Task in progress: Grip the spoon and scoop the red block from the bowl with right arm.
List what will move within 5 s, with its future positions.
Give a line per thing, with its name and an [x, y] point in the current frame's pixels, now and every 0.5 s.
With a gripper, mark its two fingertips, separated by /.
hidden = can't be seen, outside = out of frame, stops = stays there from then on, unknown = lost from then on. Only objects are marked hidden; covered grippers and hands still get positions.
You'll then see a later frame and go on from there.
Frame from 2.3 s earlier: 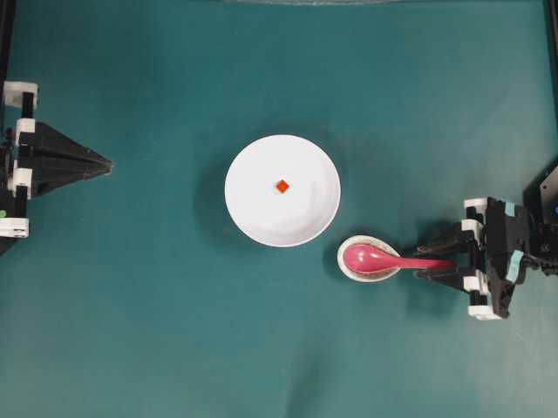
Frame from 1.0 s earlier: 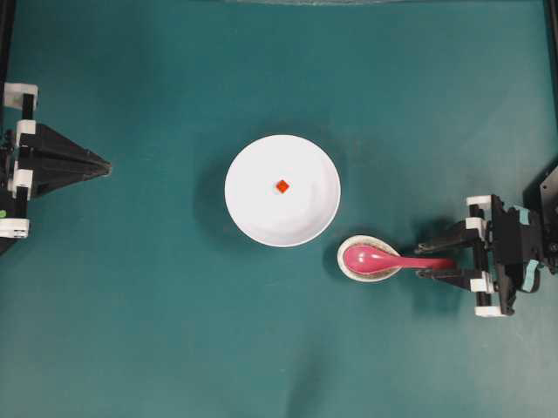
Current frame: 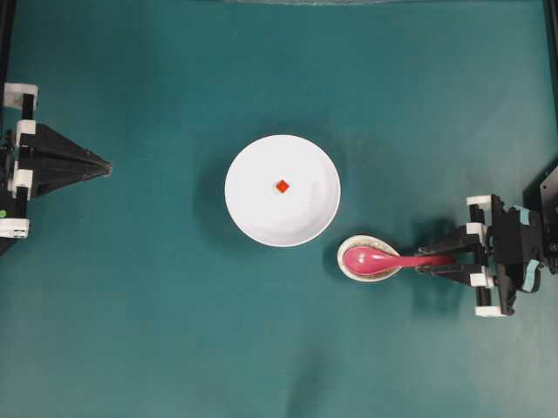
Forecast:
red soup spoon: [396, 261] [396, 260] [396, 259] [392, 240] [374, 210] [351, 178] [332, 170] [325, 177] [311, 181] [294, 183] [275, 181]
small red block: [282, 186] [282, 186] [282, 186] [282, 186] [282, 186] [282, 186] [282, 186] [282, 186] [274, 187] [262, 186] [247, 181]
robot's right gripper: [423, 277]/[422, 243] [423, 275]/[422, 245] [424, 277]/[423, 246] [425, 258]/[423, 226] [415, 208]/[415, 175] [393, 178]/[392, 145] [362, 174]/[363, 144] [353, 176]/[354, 147] [341, 184]/[342, 156] [320, 184]/[320, 156] [302, 183]/[303, 154]

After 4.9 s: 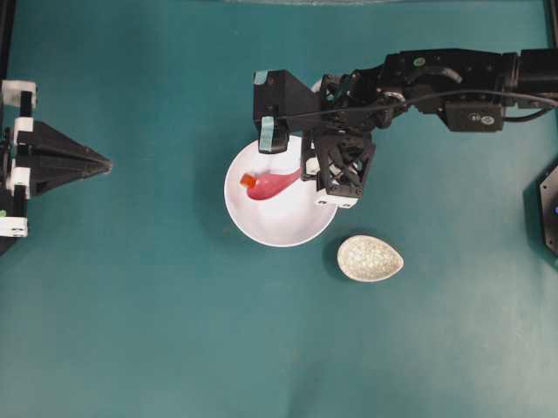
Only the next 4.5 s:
red soup spoon: [276, 182] [272, 177] [272, 167] [277, 153] [292, 164] [300, 169] [299, 160] [301, 164] [302, 163] [300, 159]
small red block: [248, 181] [247, 178] [247, 170] [249, 154] [261, 163] [266, 167] [262, 159] [265, 161] [266, 161] [263, 156]
robot's right gripper: [302, 183]/[303, 154] [298, 181]/[299, 152] [298, 174]/[299, 144] [307, 166]/[309, 135] [323, 179]/[326, 148] [326, 182]/[330, 150] [331, 175]/[334, 140] [334, 178]/[336, 144] [334, 177]/[337, 142] [331, 172]/[334, 138]

